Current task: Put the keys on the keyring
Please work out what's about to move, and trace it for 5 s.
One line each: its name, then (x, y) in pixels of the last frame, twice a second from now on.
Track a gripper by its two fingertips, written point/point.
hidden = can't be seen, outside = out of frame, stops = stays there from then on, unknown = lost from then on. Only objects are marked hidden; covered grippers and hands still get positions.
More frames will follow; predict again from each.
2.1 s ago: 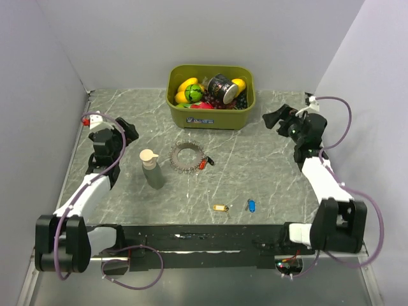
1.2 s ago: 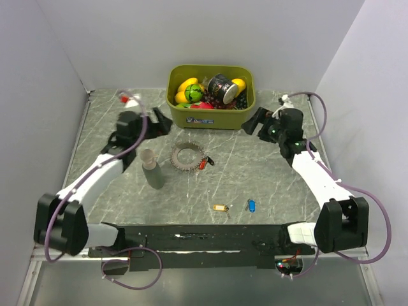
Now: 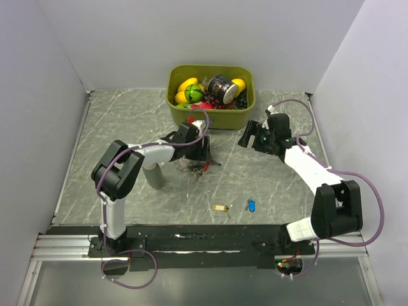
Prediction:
large metal keyring with red and black tags: (190, 159) (200, 172) (200, 171) (201, 171) (206, 173) (217, 180) (217, 180) (217, 176) (216, 172) stops
robot's left gripper: (199, 158)/(211, 159) (211, 170)/(224, 173) (202, 138)/(219, 141) (182, 162)/(200, 158) (192, 166)/(208, 164) (195, 159)/(213, 158) (191, 177)/(206, 174) (202, 170)/(210, 168) (204, 155)/(217, 153) (193, 162)/(206, 160) (196, 176)/(204, 175)
robot's right gripper: (239, 143)/(256, 148) (238, 145)/(255, 150) (245, 140)/(264, 143) (230, 162)/(249, 164) (224, 163)/(242, 166) (224, 164)/(242, 167) (228, 170)/(240, 172) (230, 176)/(234, 177) (228, 178)/(232, 179) (229, 171)/(237, 173) (228, 171)/(232, 171)

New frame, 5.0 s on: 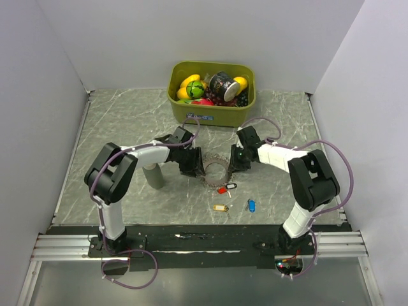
robot's left gripper: (196, 176)/(204, 175) (200, 168)/(204, 168) (205, 158)/(215, 158) (195, 161)/(210, 162) (191, 168)/(206, 168) (191, 171)/(203, 170) (190, 175)/(201, 176) (192, 171)/(201, 173) (193, 166)/(203, 168) (170, 137)/(185, 133) (165, 132)/(177, 125)
robot's right gripper: (228, 171)/(232, 171) (232, 173)/(232, 173) (229, 180)/(229, 180) (227, 169)/(230, 169) (221, 165)/(222, 165) (210, 167)/(210, 167) (210, 168)/(210, 168) (211, 168)/(211, 168) (211, 167)/(211, 167) (201, 169)/(210, 165) (194, 171)/(201, 166)

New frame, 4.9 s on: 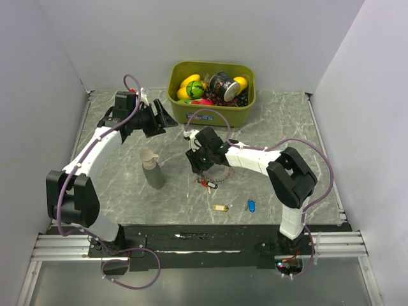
large metal keyring with red and black tags: (215, 168) (215, 168) (216, 168) (216, 170) (205, 170) (201, 170) (204, 171) (206, 168) (207, 164) (208, 159) (207, 150)
robot's left gripper: (165, 131)/(177, 124) (167, 135)/(178, 128) (167, 136)/(179, 129) (166, 137)/(178, 132) (171, 133)/(180, 132) (198, 149)/(202, 152) (201, 152)/(203, 155) (205, 156)/(205, 157) (206, 157)/(206, 157) (205, 153)/(205, 153) (202, 148)/(202, 148)
robot's right gripper: (193, 171)/(200, 166) (195, 170)/(201, 165) (197, 170)/(199, 169) (200, 168)/(200, 168) (204, 158)/(204, 158) (204, 158)/(204, 158) (206, 157)/(206, 157) (206, 154)/(206, 154) (210, 147)/(215, 138) (216, 143)/(219, 136) (209, 161)/(210, 155)

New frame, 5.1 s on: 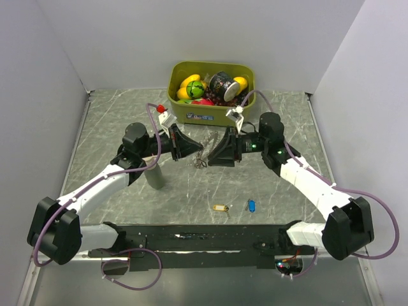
large metal keyring with red and black tags: (207, 149) (206, 149) (206, 149) (207, 151) (207, 160) (207, 162) (208, 161) (210, 164) (213, 170) (214, 170) (206, 164)
robot's left gripper: (202, 147)/(202, 147) (204, 148)/(204, 148) (204, 147)/(204, 147) (205, 149)/(205, 149) (207, 149)/(207, 149) (208, 152)/(209, 152) (211, 153)/(211, 157) (212, 150)/(212, 156) (212, 153)/(212, 153) stops
robot's right gripper: (208, 162)/(208, 157) (204, 154)/(205, 150) (205, 149)/(206, 146) (206, 147)/(206, 147) (207, 147)/(207, 147) (210, 149)/(210, 149) (212, 151)/(212, 151) (212, 152)/(212, 152) stops

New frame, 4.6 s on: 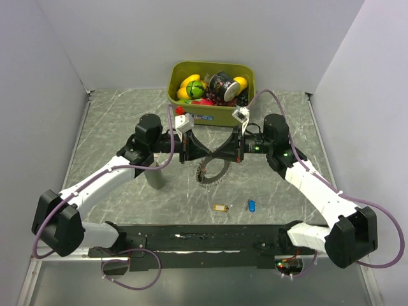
large metal keyring with red and black tags: (213, 170) (204, 162) (199, 160) (200, 162) (201, 160) (192, 153) (185, 150) (183, 151) (183, 152) (182, 153) (183, 155)
key with yellow tag: (221, 208) (221, 208) (221, 208) (221, 208) (221, 208) (221, 208) (221, 208) (221, 208) (221, 209) (224, 203) (216, 191)
robot's left gripper: (210, 153)/(210, 153) (208, 152)/(208, 152) (199, 156)/(199, 156) (196, 157)/(196, 157) (196, 158)/(196, 158) (182, 146)/(182, 146) (177, 144)/(177, 144) (175, 146)/(175, 146) (176, 147)/(176, 147) (175, 148)/(175, 148) (177, 151)/(177, 151)
robot's right gripper: (212, 154)/(212, 154) (213, 154)/(213, 152) (219, 152)/(223, 140) (218, 154)/(222, 142) (221, 152)/(230, 144) (228, 170)/(242, 169) (223, 198)/(233, 196) (222, 204)/(226, 203) (223, 206)/(224, 206) (226, 197)/(226, 197) (216, 173)/(216, 173)

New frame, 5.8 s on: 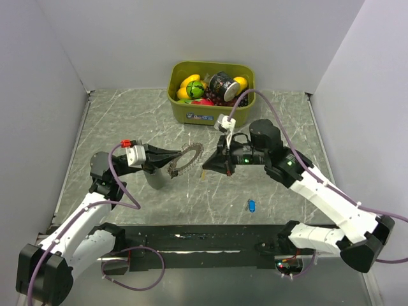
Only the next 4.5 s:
large metal keyring with red and black tags: (186, 159) (187, 164) stops
key with yellow tag: (203, 173) (191, 166) stops
robot's left gripper: (181, 153)/(181, 153) (186, 156)/(186, 156) stops
robot's right gripper: (203, 166)/(203, 166) (189, 159)/(189, 159) (188, 158)/(188, 158) (189, 158)/(189, 158) stops

